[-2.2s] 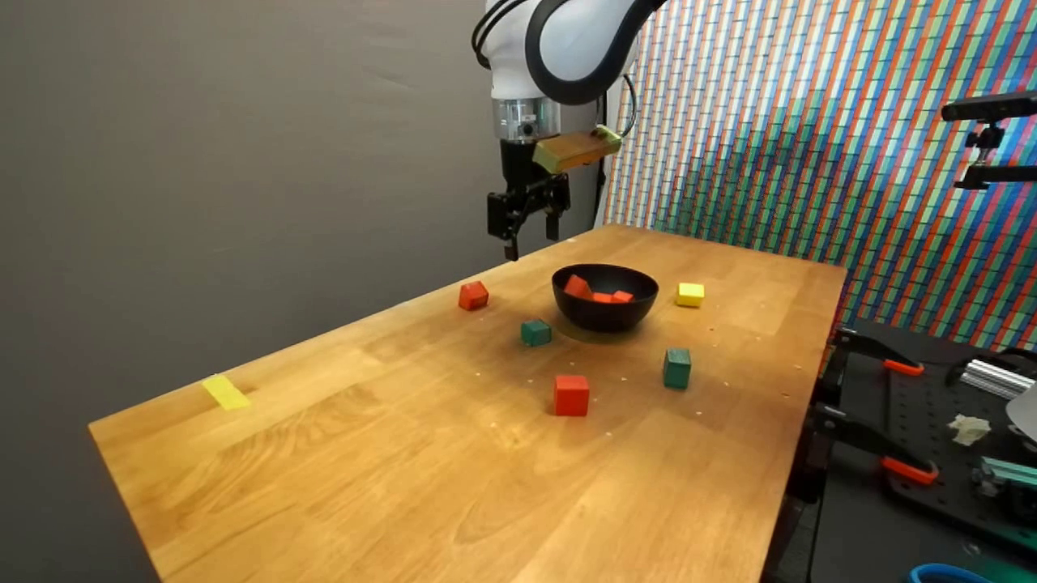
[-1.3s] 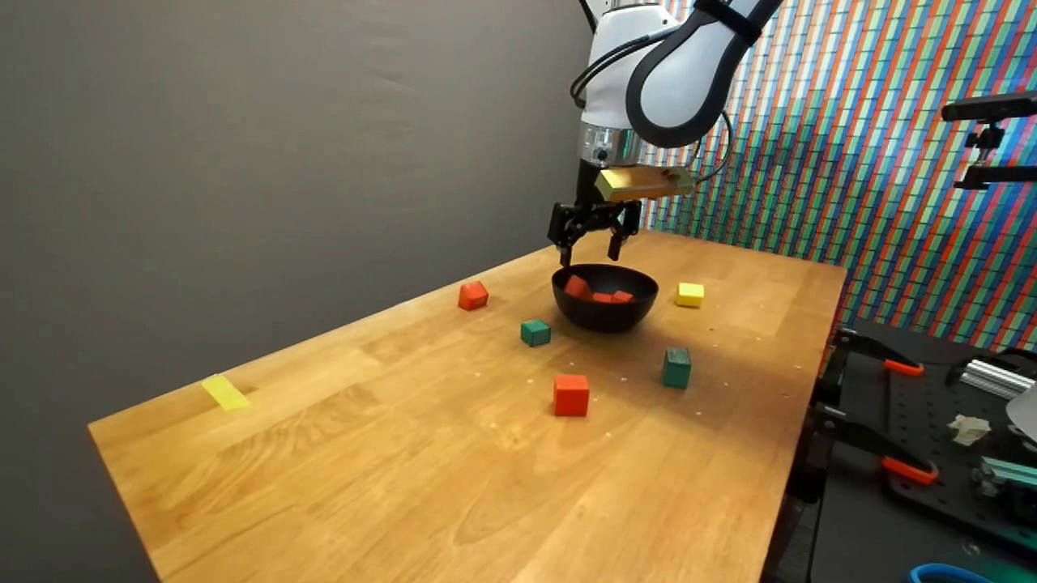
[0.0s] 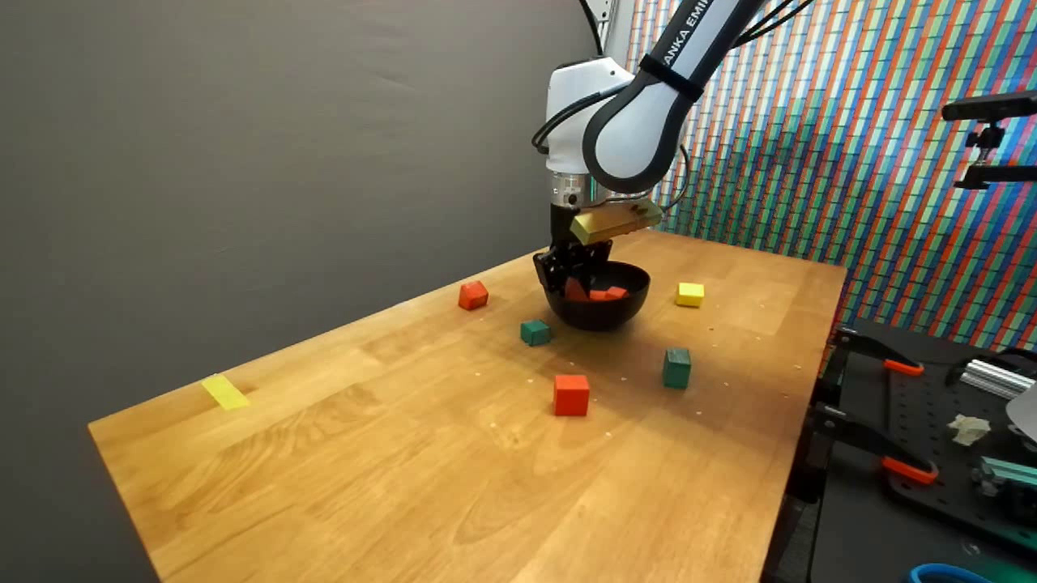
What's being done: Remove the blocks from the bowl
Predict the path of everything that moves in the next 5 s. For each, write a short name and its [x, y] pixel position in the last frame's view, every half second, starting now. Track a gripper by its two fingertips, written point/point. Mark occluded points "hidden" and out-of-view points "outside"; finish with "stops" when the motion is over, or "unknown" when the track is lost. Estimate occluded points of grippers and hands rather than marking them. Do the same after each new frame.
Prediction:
red square block: [574, 290] [583, 276] [627, 221] [640, 225] [647, 239] [646, 252] [643, 264] [640, 275] stops
gripper: [582, 298]/[561, 306] [592, 290]/[570, 297] [633, 222]/[612, 228] [666, 229]/[646, 237] [660, 242]/[640, 250] [666, 239]/[630, 254] [650, 222]/[616, 236] [619, 259]/[586, 277] [587, 283]/[563, 301] [588, 299]/[578, 307] [582, 288]/[571, 294]

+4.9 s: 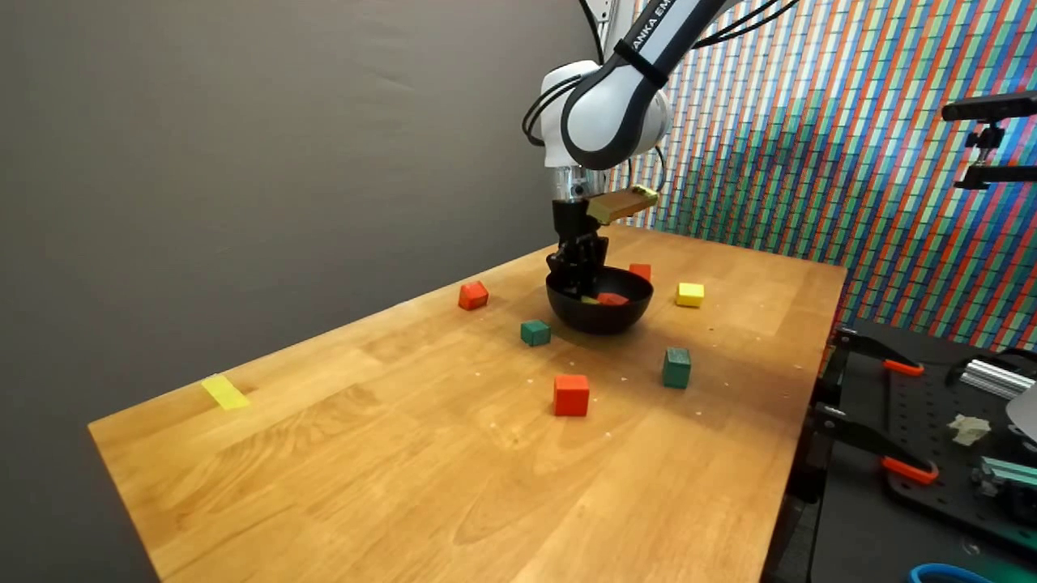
small yellow block: [587, 303] [570, 251] [564, 228] [560, 242] [557, 256] [554, 266] stops
gripper: [588, 298]/[577, 305] [571, 243]/[559, 248] [568, 222]/[555, 225] [567, 247]/[554, 251] [571, 243]/[546, 253] [553, 218]/[523, 230] [554, 227]/[525, 240] [570, 205]/[541, 216] [607, 247]/[580, 252] [620, 279]/[596, 286] [620, 298]/[605, 304]

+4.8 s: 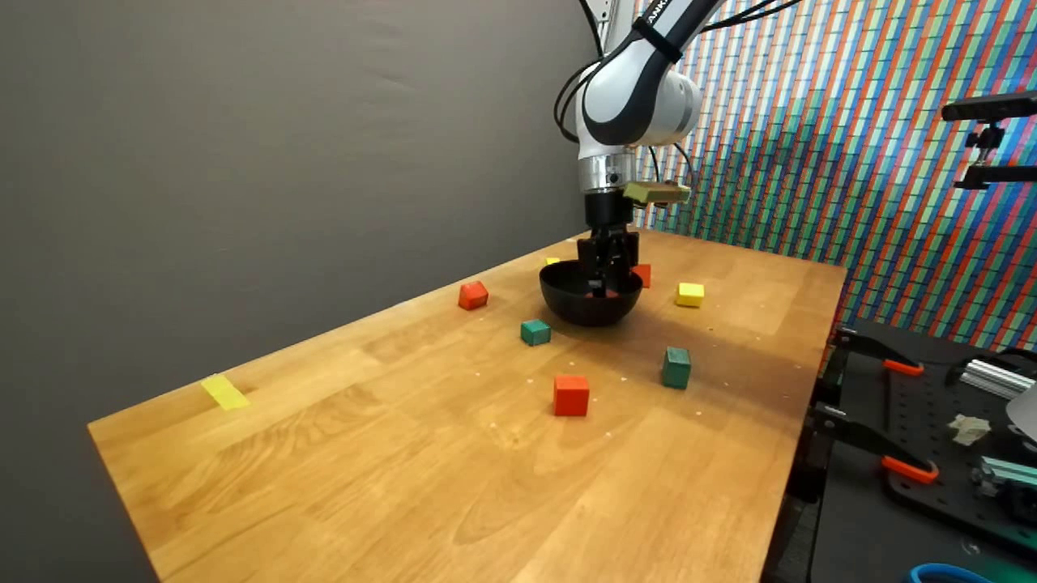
red faceted block: [608, 300] [603, 299] [599, 298] [599, 298] [599, 298] [599, 298] [599, 298] [599, 297] [597, 296] [620, 291] [670, 282]
gripper: [623, 295]/[602, 303] [615, 297]/[606, 301] [613, 274]/[611, 275] [634, 234]/[620, 238] [629, 253]/[597, 261] [609, 269]/[576, 279] [614, 292]/[582, 303] [613, 300]/[589, 309] [609, 307]/[592, 313] [600, 271]/[582, 276] [657, 256]/[637, 259]

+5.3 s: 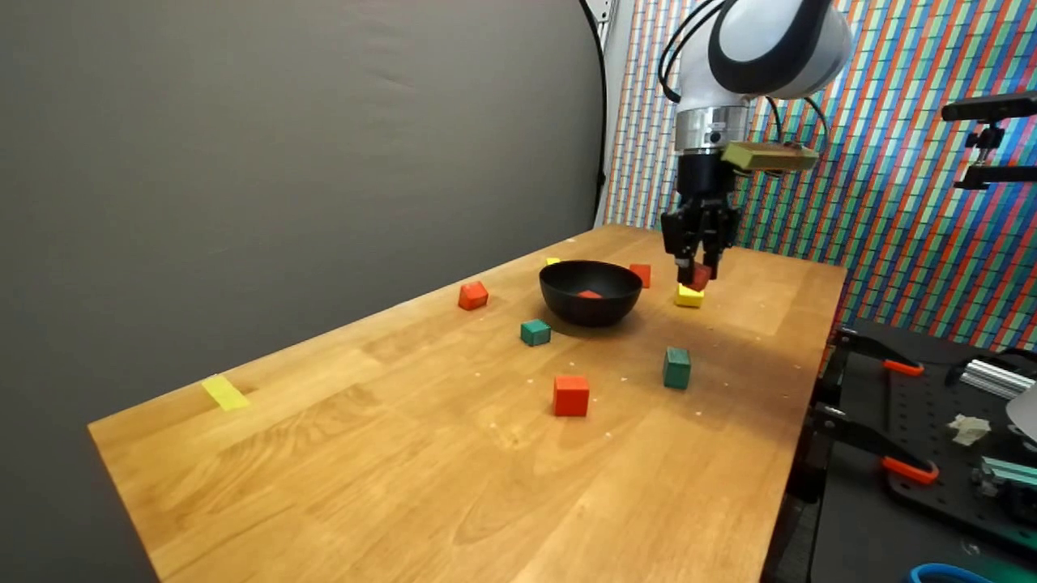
red faceted block: [697, 277] [705, 308] [710, 327] stops
gripper: [706, 279]/[686, 283] [722, 314]/[701, 317] [723, 310]/[688, 319] [685, 256]/[649, 259] [648, 252]/[614, 256] [625, 253]/[595, 261] [589, 266]/[560, 275] [597, 289]/[570, 299] [602, 302]/[581, 311] [593, 304]/[580, 309] [579, 262]/[566, 265]

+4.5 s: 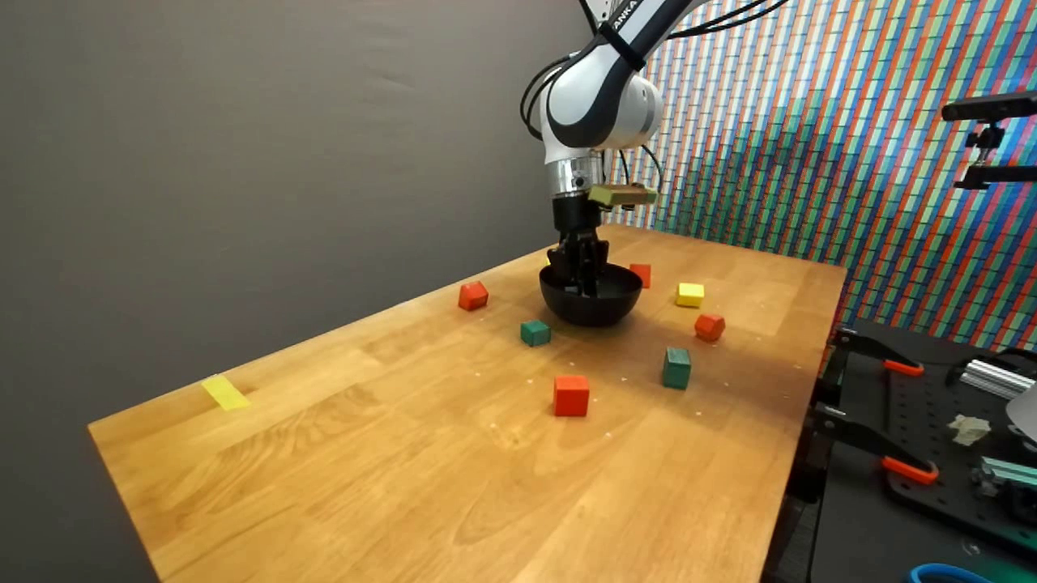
yellow block: hidden hidden [606, 209] [596, 252] [585, 262] [585, 262] [585, 262] [585, 262] [585, 262] hidden hidden
gripper: [592, 303]/[579, 308] [580, 256]/[567, 260] [615, 209]/[600, 213] [604, 254]/[589, 259] [599, 259]/[575, 263] [593, 227]/[558, 230] [589, 222]/[558, 223] [586, 245]/[560, 249] [594, 265]/[569, 271] [591, 289]/[568, 296] [583, 293]/[564, 299]

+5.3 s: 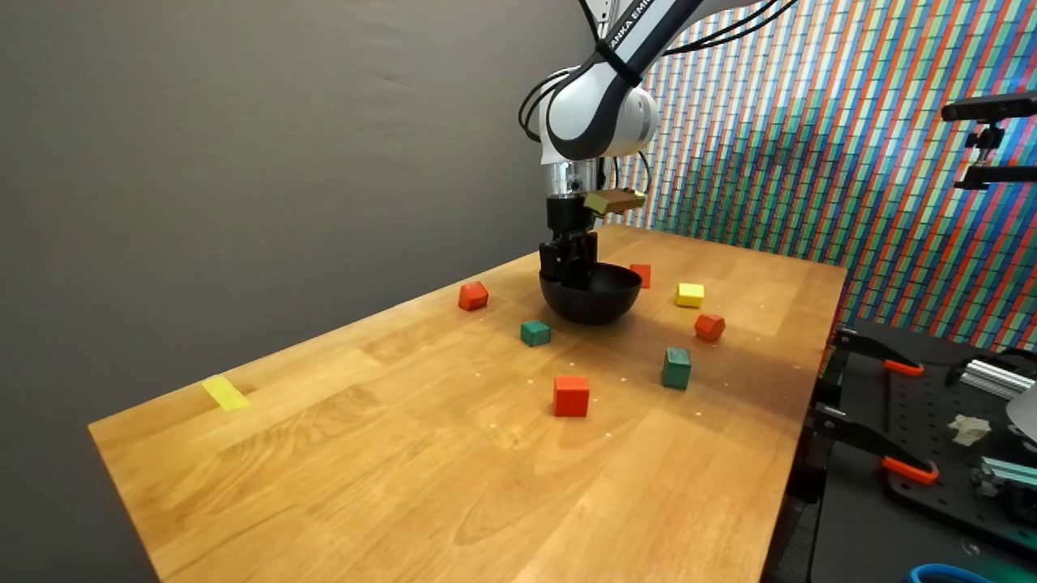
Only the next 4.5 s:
small yellow block: hidden hidden hidden hidden hidden [484, 304] [490, 329] stops
gripper: [582, 292]/[562, 302] [573, 295]/[566, 300] [572, 289]/[565, 294] [559, 242]/[553, 246] [487, 260]/[481, 264] [495, 309]/[491, 314] [499, 315]/[491, 325] [518, 263]/[501, 277] [595, 232]/[571, 245] [609, 252]/[584, 266]

